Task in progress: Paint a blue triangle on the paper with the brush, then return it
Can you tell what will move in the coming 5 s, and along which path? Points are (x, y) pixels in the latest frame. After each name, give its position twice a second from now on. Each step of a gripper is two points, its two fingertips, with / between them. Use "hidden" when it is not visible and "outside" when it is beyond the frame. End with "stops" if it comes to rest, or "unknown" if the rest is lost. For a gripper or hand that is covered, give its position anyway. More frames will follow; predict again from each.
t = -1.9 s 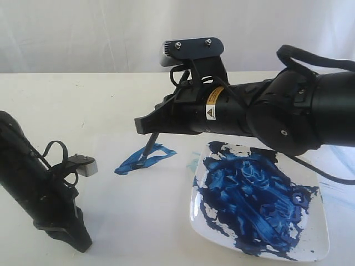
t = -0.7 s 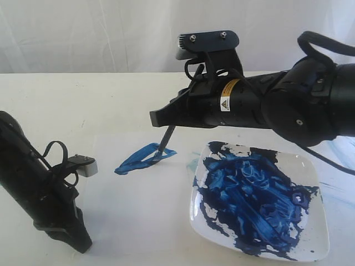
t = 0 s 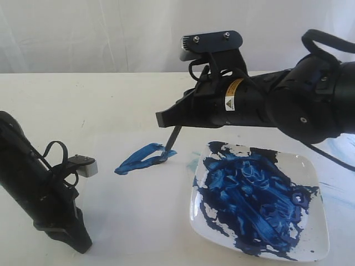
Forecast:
black paintbrush: (184, 114) (197, 107) (199, 106) (206, 99) (206, 79) (193, 68) (243, 59) (265, 47) (279, 77) (294, 117) (309, 158)
left gripper: (83, 252)/(90, 244) (83, 252)/(90, 244) (83, 252)/(90, 244) (83, 252)/(90, 244) (83, 252)/(90, 244) (83, 252)/(90, 244) (86, 240)/(94, 232) (63, 175)/(68, 165) (41, 165)/(50, 145) (23, 171)/(35, 139) (4, 177)/(21, 133)
right gripper: (162, 121)/(158, 118) (176, 110)/(172, 108) (178, 110)/(174, 107) (185, 103)/(181, 100) (186, 85)/(182, 83) (176, 76)/(171, 74) (228, 35)/(224, 33) (284, 15)/(279, 11) outside outside outside

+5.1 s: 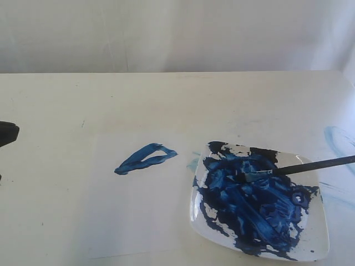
black paintbrush: (312, 166) (313, 171) (315, 176) (316, 181) (308, 167) (296, 186) (298, 185) stops
left gripper: (0, 178)/(18, 131) (0, 179)/(18, 132) (0, 179)/(18, 132) (0, 179)/(18, 132) (0, 179)/(18, 132) (0, 178)/(18, 131) (0, 177)/(18, 131) (0, 177)/(18, 131) (1, 177)/(18, 131) (1, 176)/(19, 130) (1, 171)/(18, 126)
right gripper: outside outside outside outside (350, 168)/(349, 158) (333, 188)/(333, 178) (332, 189)/(332, 179) (328, 189)/(330, 167) (336, 174)/(336, 160) (341, 141)/(343, 132) outside

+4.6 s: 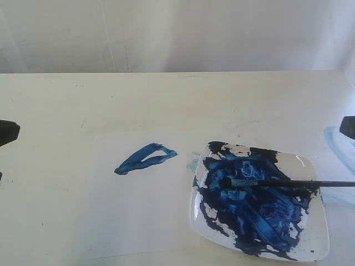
left gripper: (1, 176)/(19, 130) (1, 169)/(17, 125) (1, 163)/(16, 120) (2, 157)/(15, 116) (2, 157)/(15, 116) (2, 157)/(15, 116) (2, 157)/(15, 116) (2, 157)/(15, 116) (2, 157)/(15, 116) (2, 157)/(15, 116) outside

